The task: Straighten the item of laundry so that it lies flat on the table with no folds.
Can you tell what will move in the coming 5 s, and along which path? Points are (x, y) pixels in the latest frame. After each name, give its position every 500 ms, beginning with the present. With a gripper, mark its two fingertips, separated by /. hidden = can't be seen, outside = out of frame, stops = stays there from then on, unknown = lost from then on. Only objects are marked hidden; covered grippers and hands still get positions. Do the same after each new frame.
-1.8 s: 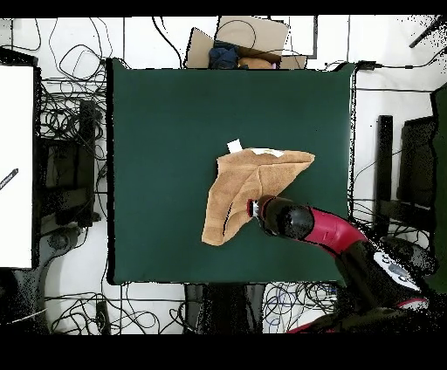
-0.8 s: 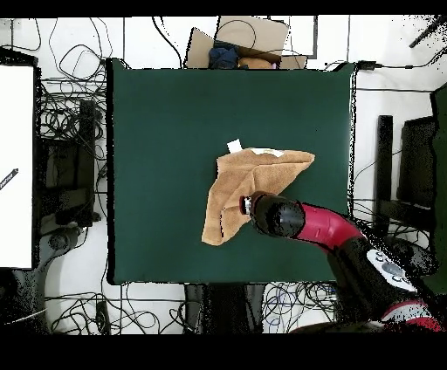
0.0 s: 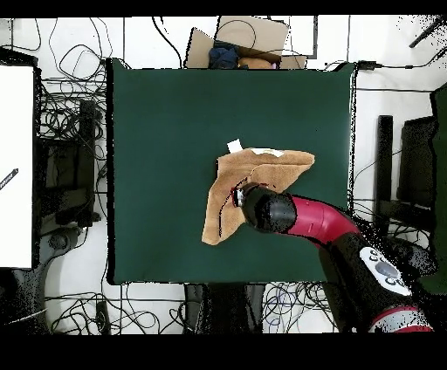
tan towel: (246, 186) (247, 186) (249, 188) (250, 190) (252, 191) (257, 194) (265, 197) (269, 198) stops
gripper: (244, 189)/(245, 189) (249, 191)/(250, 191) (264, 202)/(265, 201) (270, 210)/(272, 209) (275, 212)/(276, 212) (288, 216)/(290, 216) (307, 231)/(308, 231) (299, 240)/(304, 240) (288, 234)/(302, 233) (279, 235)/(293, 234) (235, 228)/(250, 225)

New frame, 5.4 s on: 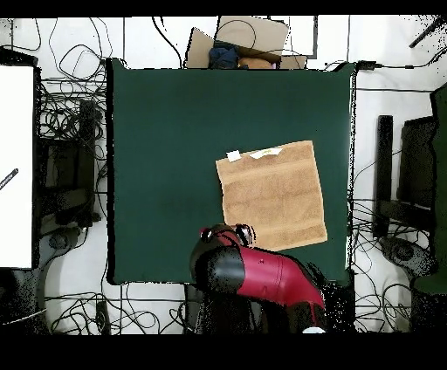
gripper: (222, 228)/(237, 226) (227, 223)/(241, 222) (227, 218)/(240, 217) (225, 223)/(238, 222) (224, 227)/(237, 226) (226, 218)/(239, 217) (230, 207)/(243, 206) (231, 204)/(244, 203) stops

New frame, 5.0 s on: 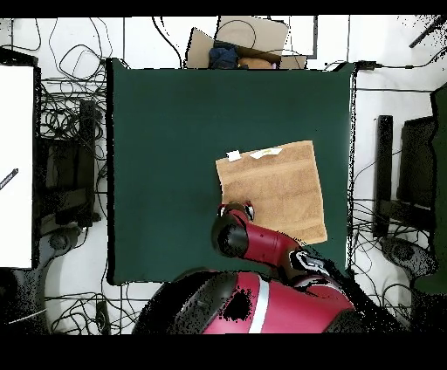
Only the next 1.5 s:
gripper: (231, 203)/(243, 202) (231, 203)/(243, 202) (230, 199)/(243, 198) (234, 192)/(247, 191)

